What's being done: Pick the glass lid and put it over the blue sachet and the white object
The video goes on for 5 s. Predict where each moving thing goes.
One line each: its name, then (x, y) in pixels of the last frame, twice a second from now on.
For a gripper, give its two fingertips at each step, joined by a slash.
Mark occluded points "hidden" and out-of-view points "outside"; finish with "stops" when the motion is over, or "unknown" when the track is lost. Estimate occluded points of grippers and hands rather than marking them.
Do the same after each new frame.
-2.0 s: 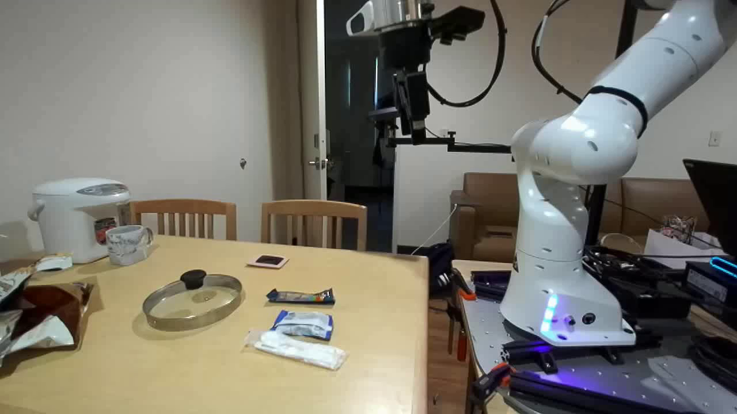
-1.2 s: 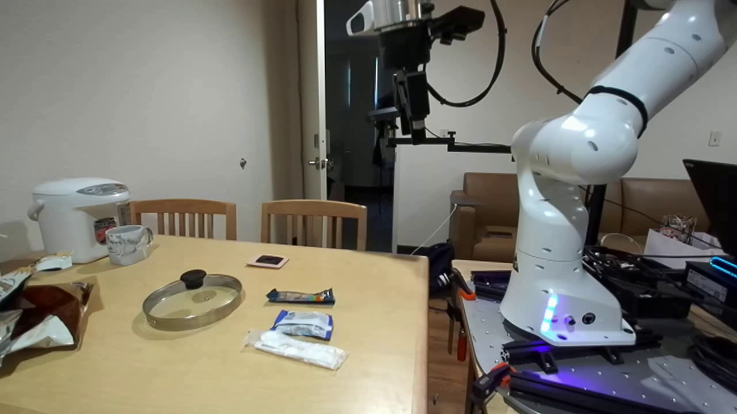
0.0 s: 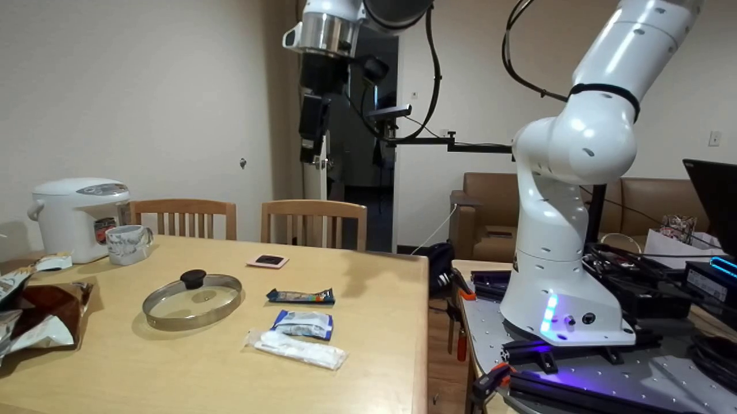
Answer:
gripper: (315, 155)/(306, 162) (284, 148)/(269, 152) (277, 126)/(259, 127) (260, 121)/(241, 120) (258, 120)/(239, 117) (255, 119)/(236, 116) (239, 152)/(217, 153) (226, 191)/(201, 196) (220, 208)/(196, 212) (226, 210)/(203, 214) (228, 208)/(205, 212)

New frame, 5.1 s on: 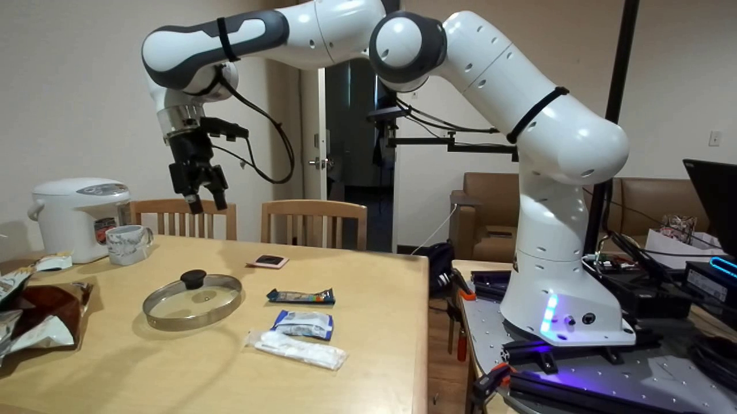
gripper: (223, 209)/(200, 213) (220, 227)/(196, 235) (218, 256)/(194, 267) (212, 259)/(188, 271) (216, 262)/(193, 275) (215, 258)/(184, 271) (217, 261)/(184, 274) (216, 267)/(185, 283) (218, 266)/(188, 283) (210, 264)/(181, 280) (206, 269)/(177, 285)

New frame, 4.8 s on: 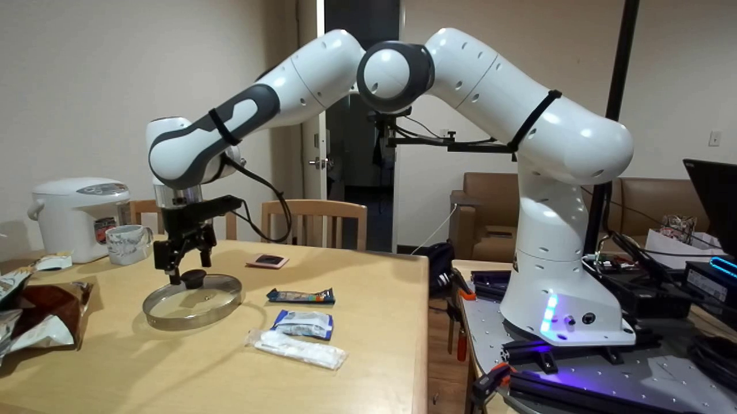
glass lid with black knob: (192, 300) (191, 301) (191, 300) (190, 296) (176, 277) (177, 266) (198, 272) (212, 280) (218, 284) (225, 289) (211, 302)
gripper: (207, 267)/(178, 283) (204, 272)/(180, 287) (203, 275)/(185, 285) (204, 272)/(187, 282) (189, 252)/(169, 261) (187, 237)/(166, 245) (213, 250)/(191, 258) (225, 251)/(201, 258) (234, 252)/(208, 259) (246, 258)/(219, 263) (232, 282)/(200, 284)

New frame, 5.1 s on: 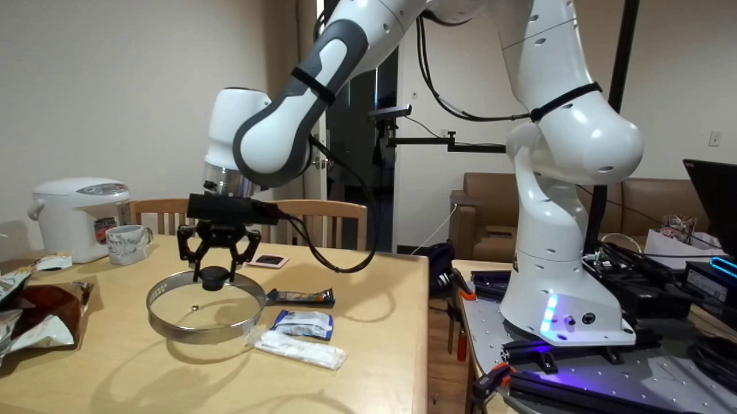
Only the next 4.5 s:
glass lid with black knob: (206, 306) (214, 306) (230, 310) (256, 301) (272, 317) (286, 330) (292, 336) (296, 342) stops
gripper: (229, 280)/(198, 280) (230, 281)/(199, 283) (249, 278)/(222, 287) (267, 268)/(244, 280) (284, 284)/(263, 297) (297, 295)/(276, 308) (306, 306)/(285, 320) (315, 306)/(285, 323) (313, 299)/(276, 317) (295, 268)/(257, 279)

